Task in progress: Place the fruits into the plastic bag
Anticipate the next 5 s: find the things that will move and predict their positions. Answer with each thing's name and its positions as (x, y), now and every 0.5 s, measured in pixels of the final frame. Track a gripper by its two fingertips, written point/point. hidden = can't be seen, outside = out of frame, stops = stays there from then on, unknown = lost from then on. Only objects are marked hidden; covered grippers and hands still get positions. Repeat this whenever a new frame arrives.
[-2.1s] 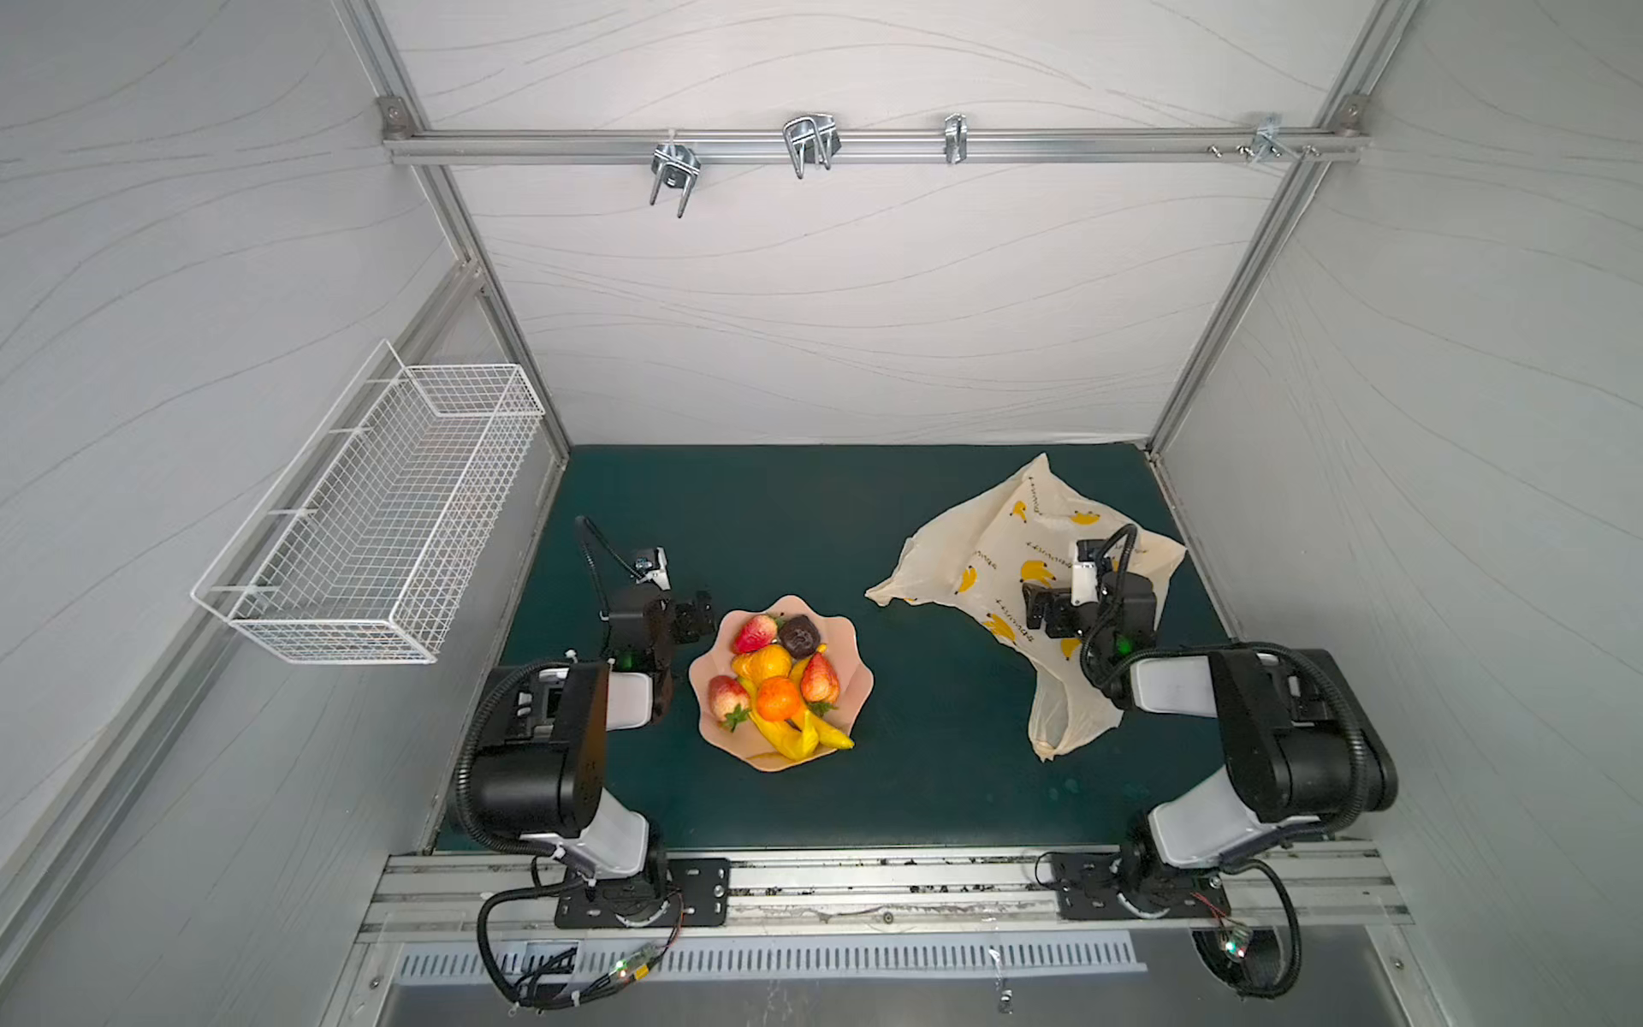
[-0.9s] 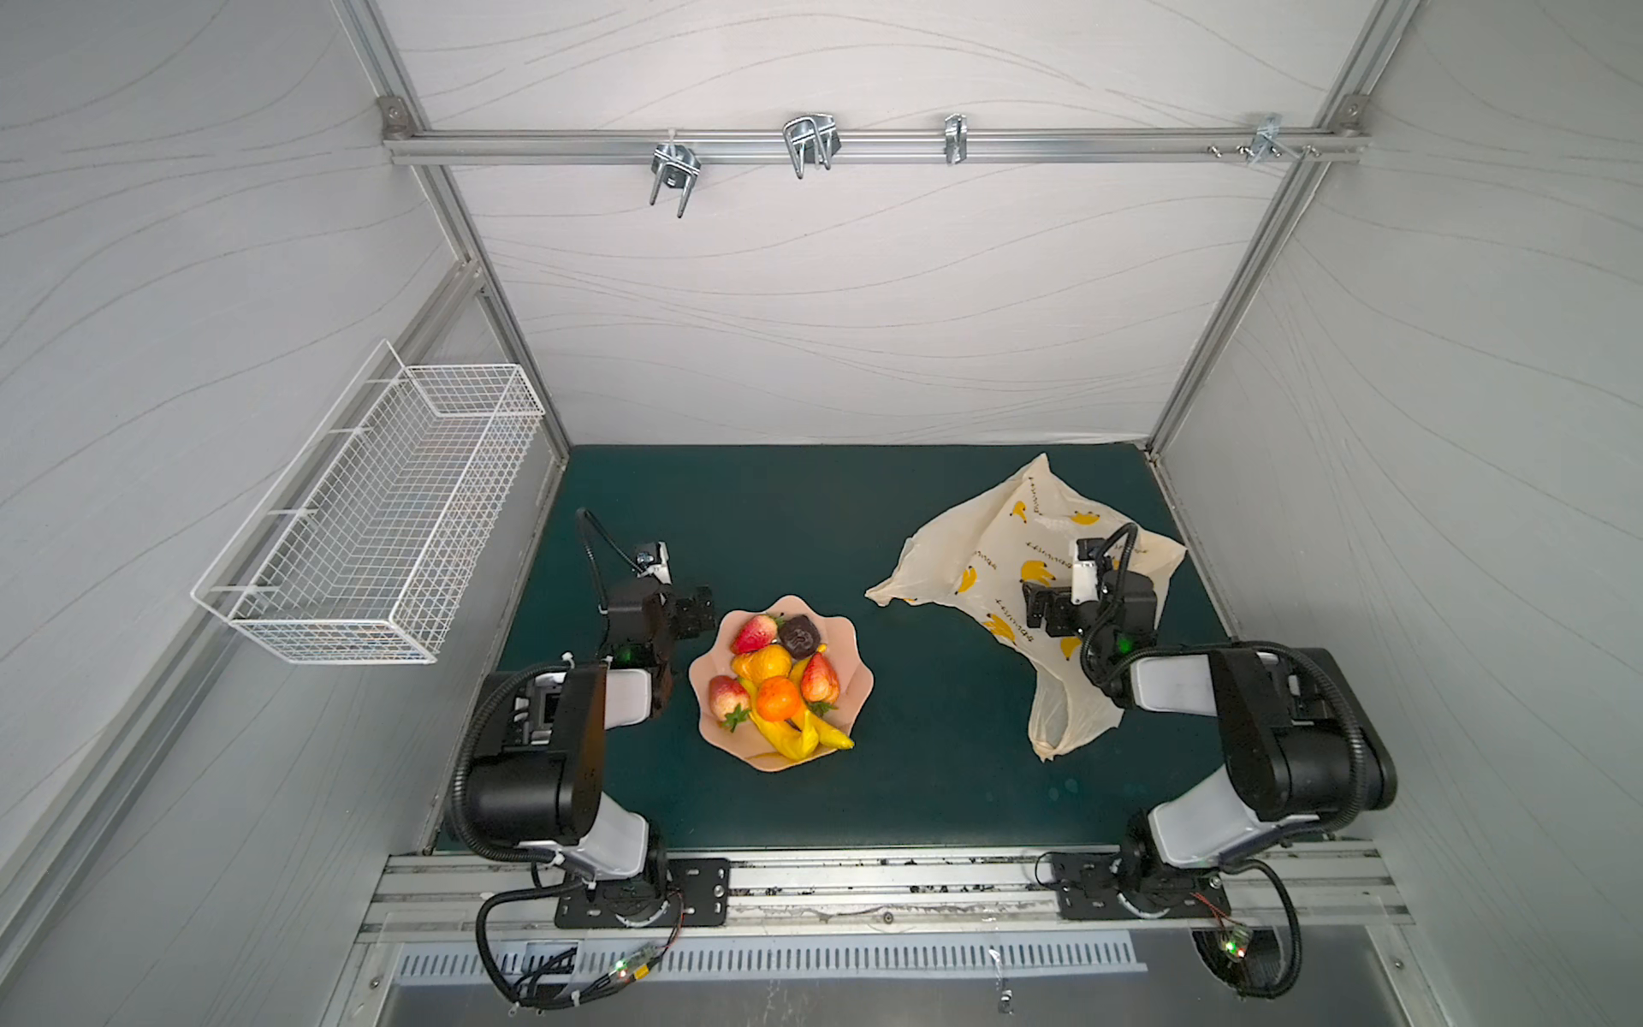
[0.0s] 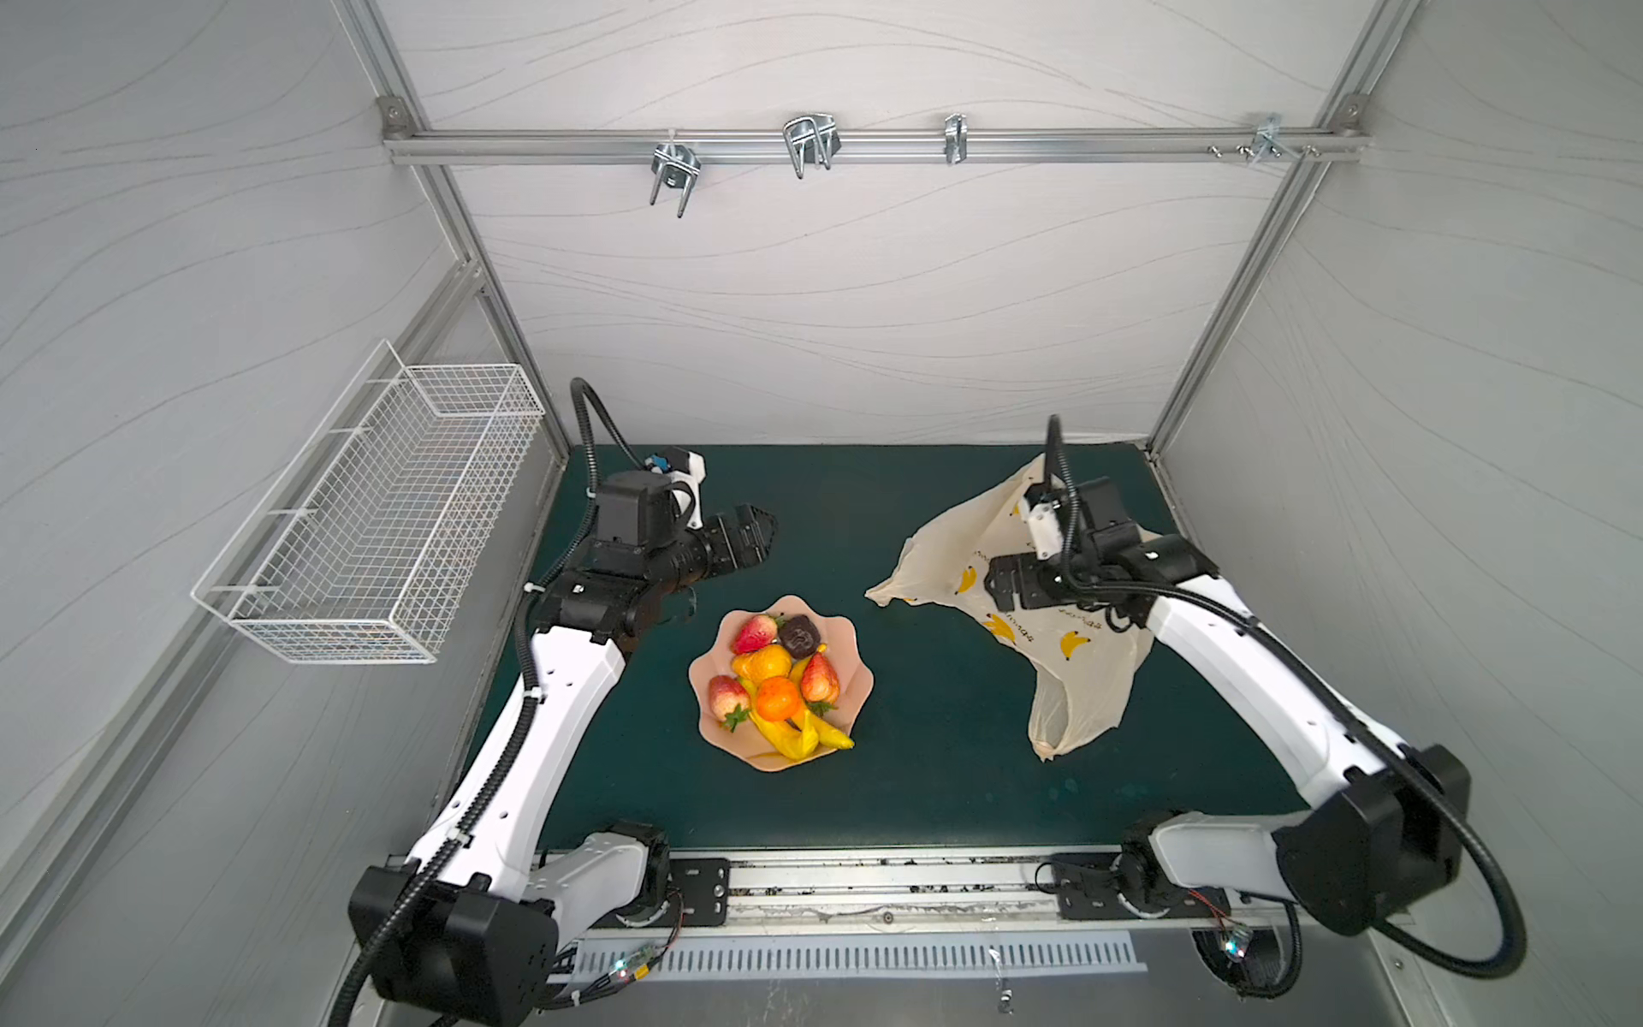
cream plastic bag with banana print: (1045, 585) (1045, 585) (1045, 585) (1045, 585) (1036, 586) (1024, 588) (1010, 602) (996, 619) (991, 626) stops
robot's left gripper: (719, 537)/(775, 521) (752, 594)/(805, 576) (750, 597)/(802, 578) (750, 605)/(801, 585) (769, 622)/(817, 601) (830, 616)/(867, 591) (891, 612)/(918, 594) (812, 577)/(853, 546) (729, 619)/(790, 606) (737, 674)/(793, 675) (748, 700)/(802, 703)
robot's right gripper: (988, 585)/(1051, 577) (998, 658)/(1052, 645) (1006, 656)/(1043, 647) (1010, 649)/(1027, 644) (1017, 617)/(1018, 616) (1007, 587)/(1009, 587) (1016, 547)/(1017, 548) (1009, 558)/(1010, 559) (1003, 566)/(1004, 567) stops

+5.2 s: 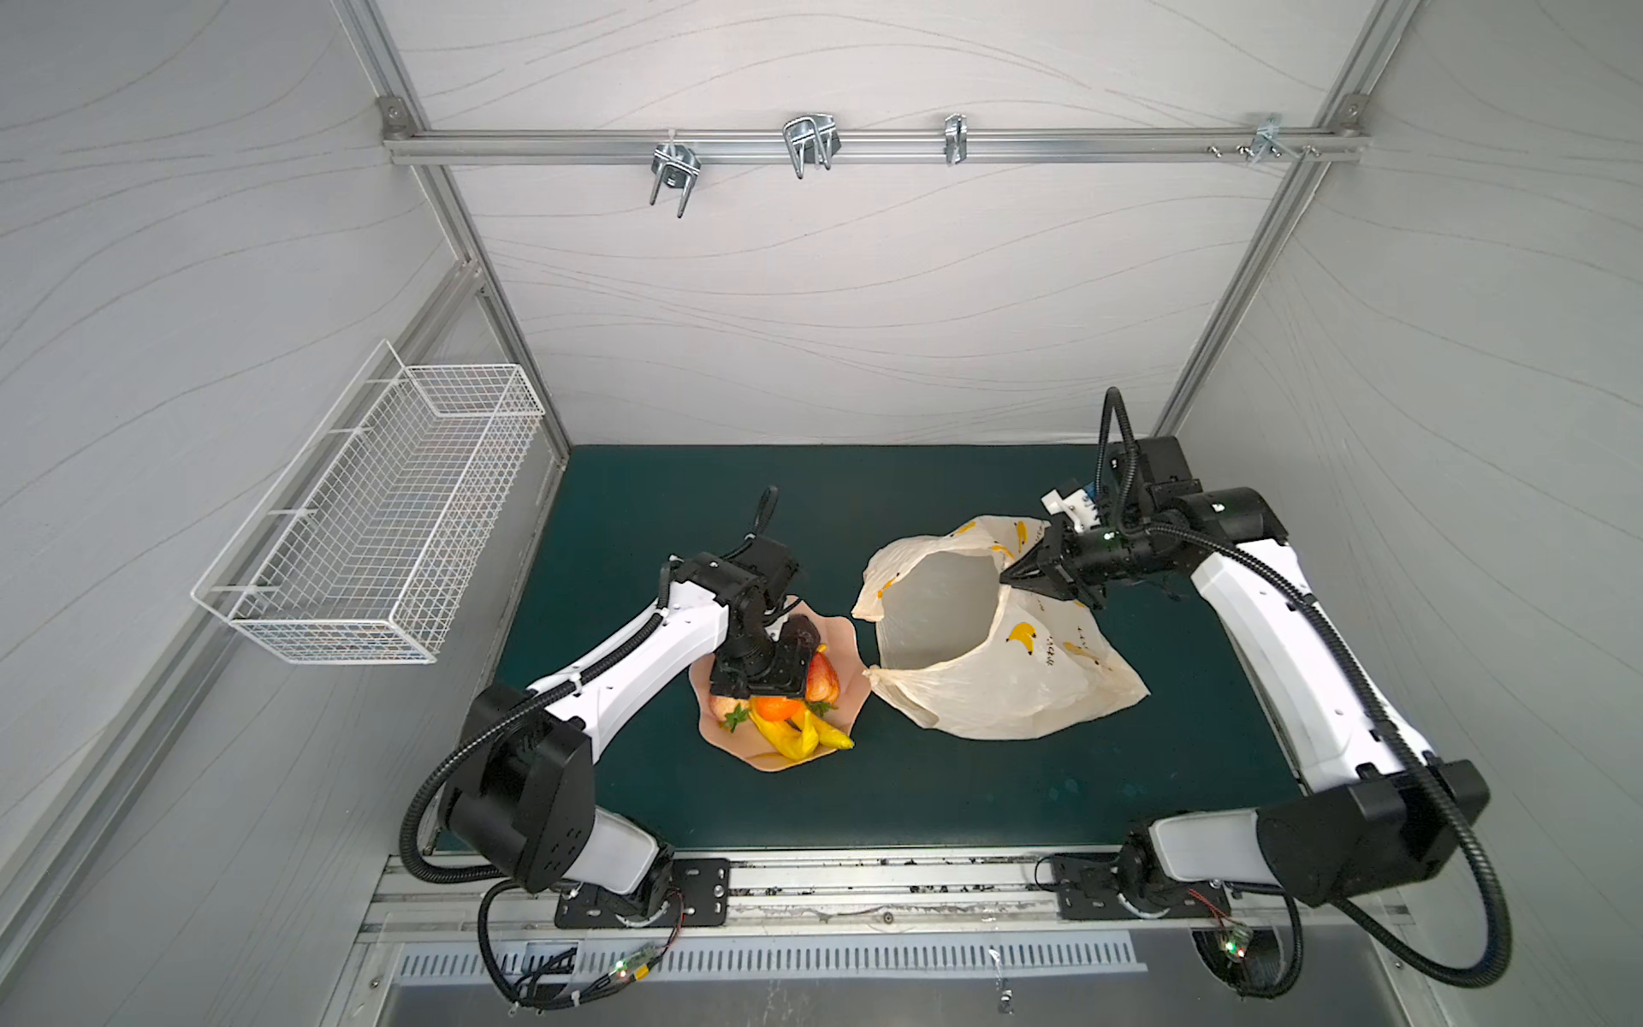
orange: (775, 698) (775, 698) (776, 695) (787, 643) (816, 603) (865, 616) (897, 634) (923, 645) hidden hidden hidden
robot's left gripper: (751, 696)/(803, 697) (755, 702)/(801, 702) (761, 703)/(797, 702) (758, 657)/(796, 655) (800, 604)/(835, 611) (853, 611)/(880, 634) (884, 636)/(906, 663) (914, 645)/(937, 670) (939, 654)/(965, 670) (946, 665)/(984, 675) (913, 612)/(965, 618)
robot's right gripper: (1002, 579)/(1003, 580) (1002, 581)/(1003, 582) (1001, 582)/(1002, 583) (1002, 582)/(1003, 583) (1003, 582)/(1004, 583) (1002, 581)/(1002, 582) (997, 581)/(998, 583) (983, 579)/(984, 580) stops

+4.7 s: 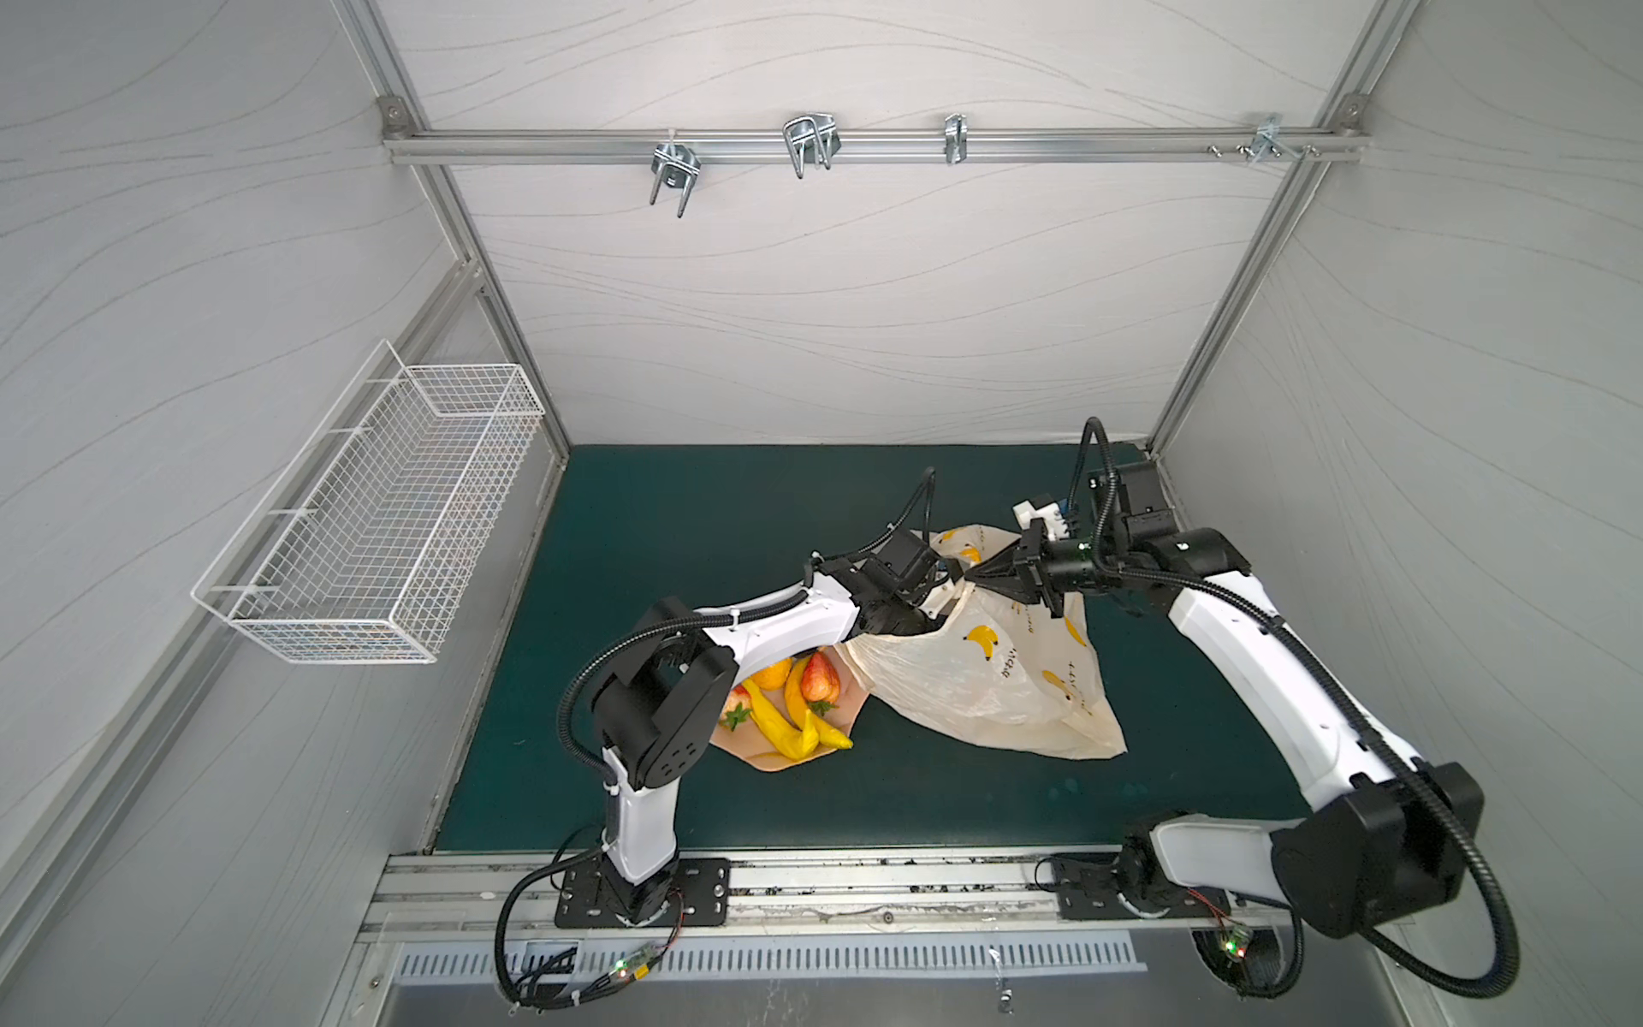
robot's left gripper: (936, 660)/(987, 670) (894, 594)/(945, 600) (863, 645)/(913, 647) (800, 653)/(858, 650) (767, 659)/(830, 648) (740, 689)/(804, 685) (729, 644)/(784, 651) (736, 624)/(784, 633) (738, 624)/(777, 632) (740, 624)/(765, 629) (741, 588)/(765, 590)
robot's right gripper: (965, 578)/(966, 579) (975, 577)/(976, 578) (993, 593)/(994, 593) (1003, 607)/(1004, 608) (1002, 624)/(1003, 625) stops

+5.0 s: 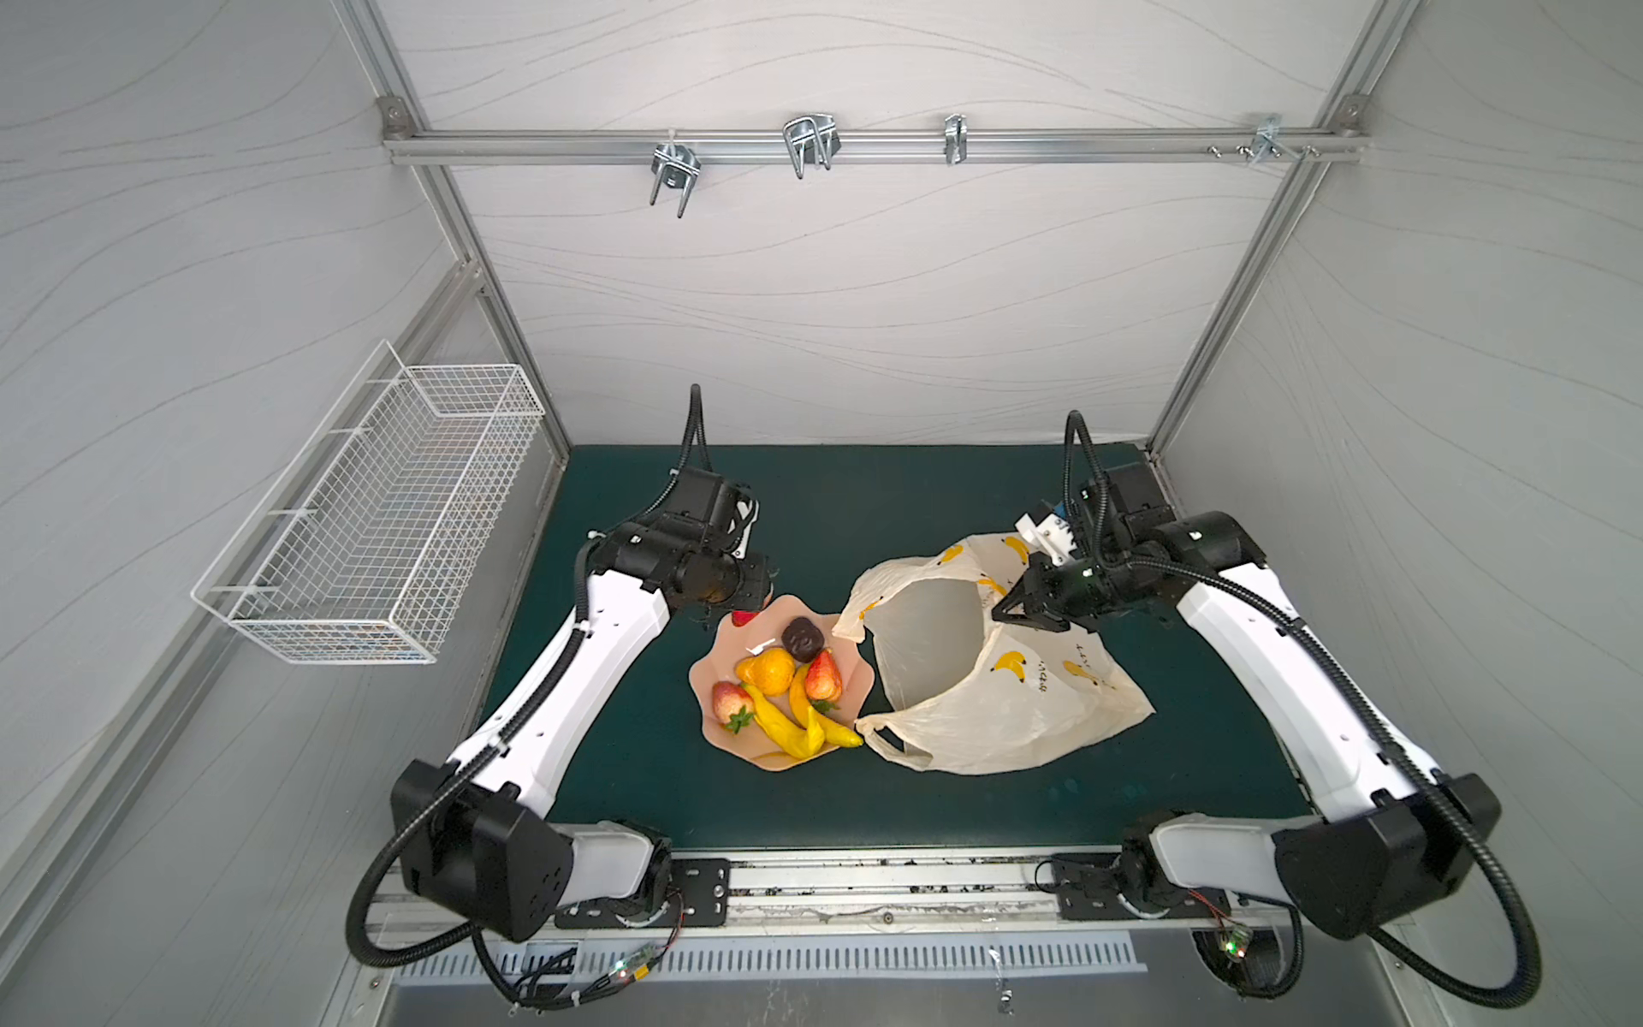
red strawberry: (744, 606) (796, 606) (850, 660) (888, 673) hidden hidden hidden hidden hidden hidden hidden
robot's left gripper: (742, 586)/(766, 588) (786, 596)/(806, 604) (846, 655)/(859, 672) (878, 679)/(891, 693) (929, 673)/(943, 684) (937, 676)/(976, 688) (912, 640)/(962, 648) (850, 616)/(899, 622) (766, 630)/(817, 627) stops

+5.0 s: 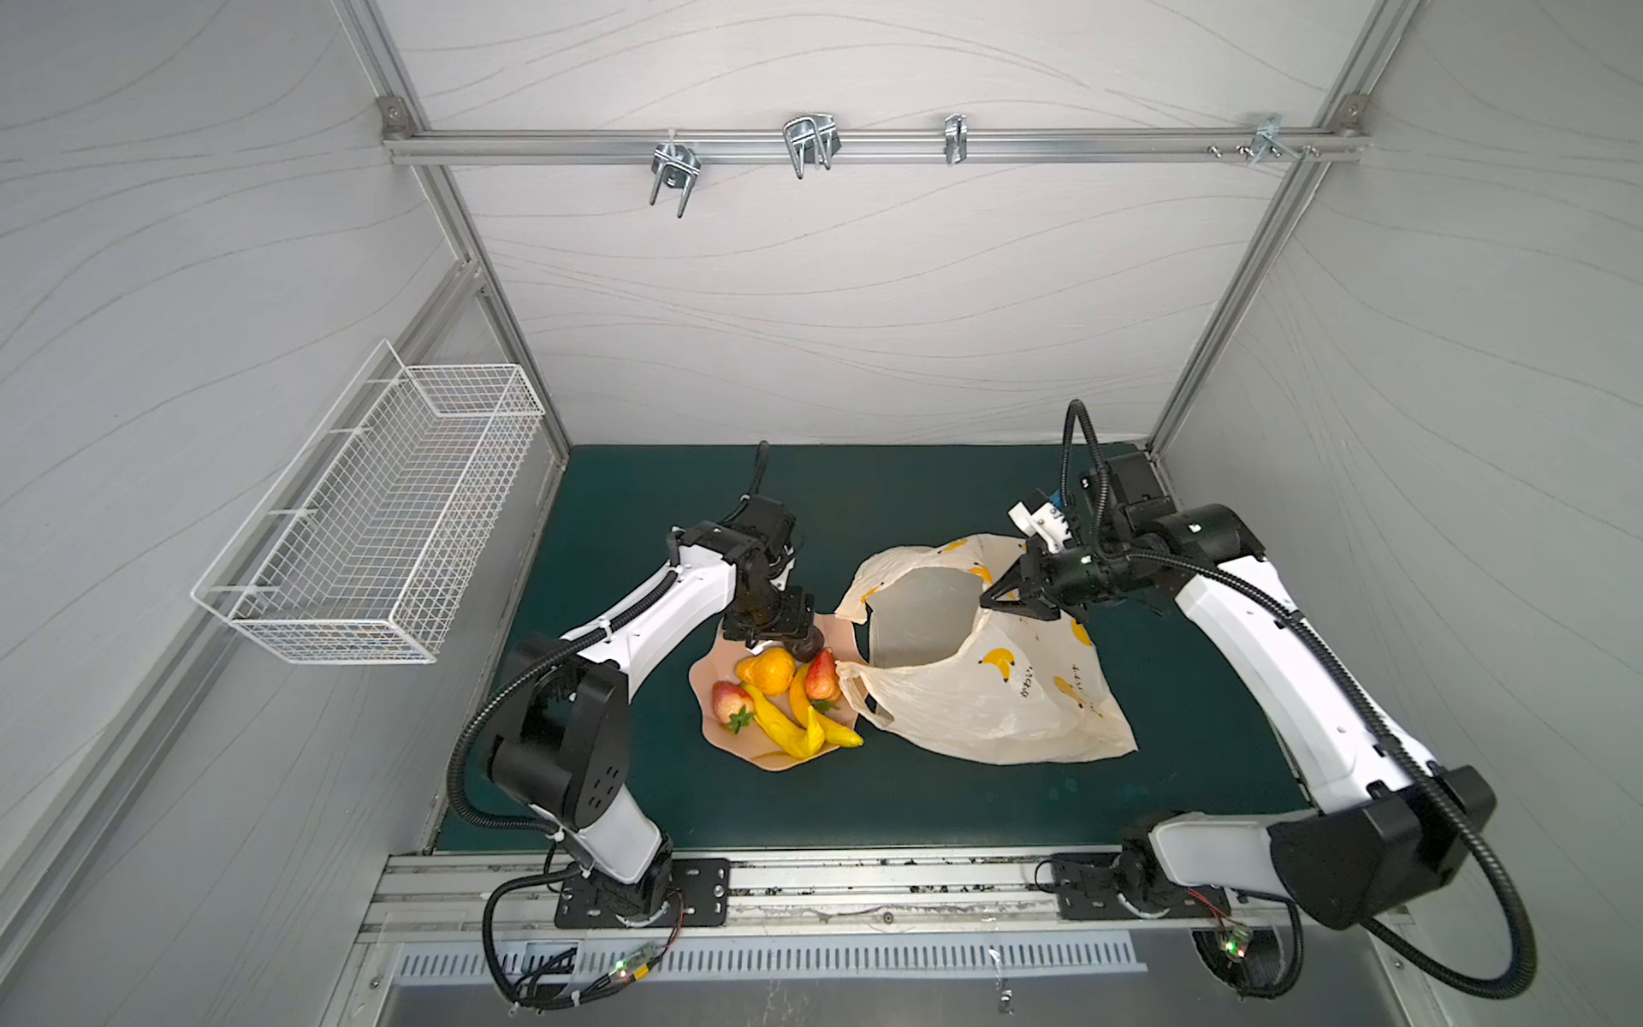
dark purple round fruit: (801, 637) (801, 637) (798, 637) (793, 608) (801, 575) (870, 611) (895, 635) (911, 656) (934, 662) hidden hidden
robot's left gripper: (763, 635)/(812, 637) (776, 638)/(821, 640) (783, 641)/(818, 642) (779, 606)/(814, 608) (785, 571)/(820, 578) (854, 600)/(882, 625) (894, 635)/(917, 665) (900, 665)/(921, 695) (925, 664)/(950, 688) (961, 657)/(989, 674) (958, 652)/(1001, 671)

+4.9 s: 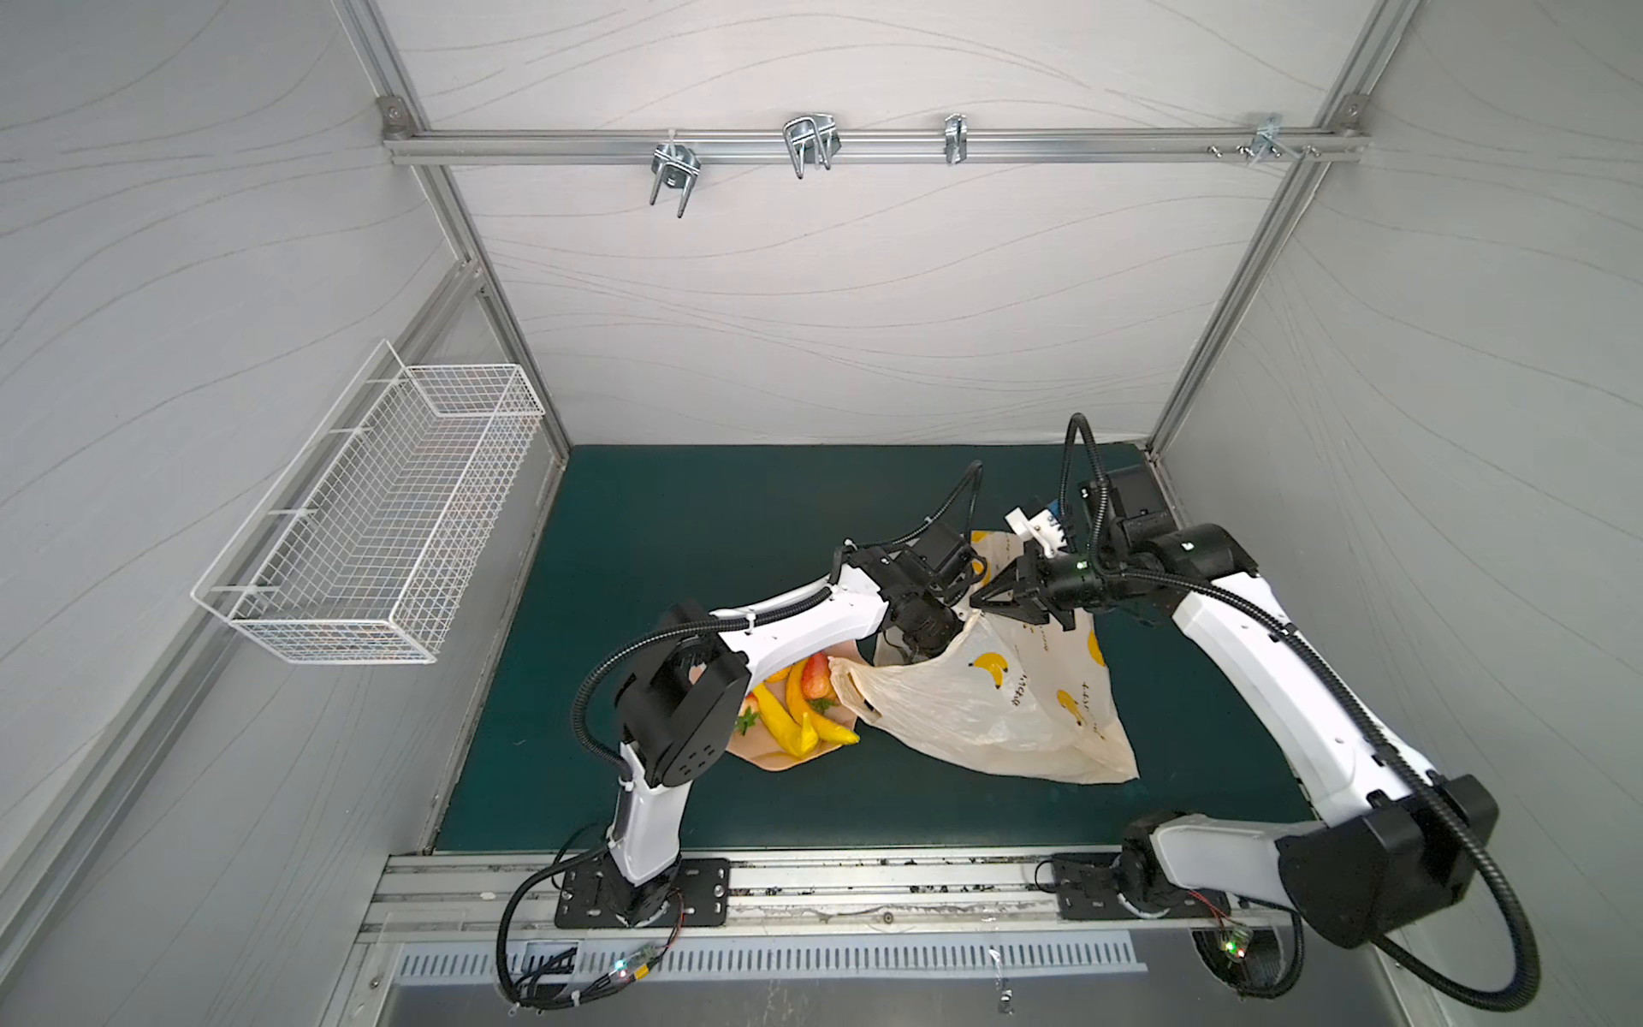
robot's left gripper: (961, 656)/(1003, 676) (928, 625)/(972, 640) (842, 613)/(890, 622) (773, 625)/(826, 627) (742, 643)/(796, 640) (738, 664)/(791, 657) (742, 669)/(793, 659) (743, 669)/(793, 660) (748, 658)/(793, 652) (754, 654)/(789, 651) (754, 643)/(787, 640)

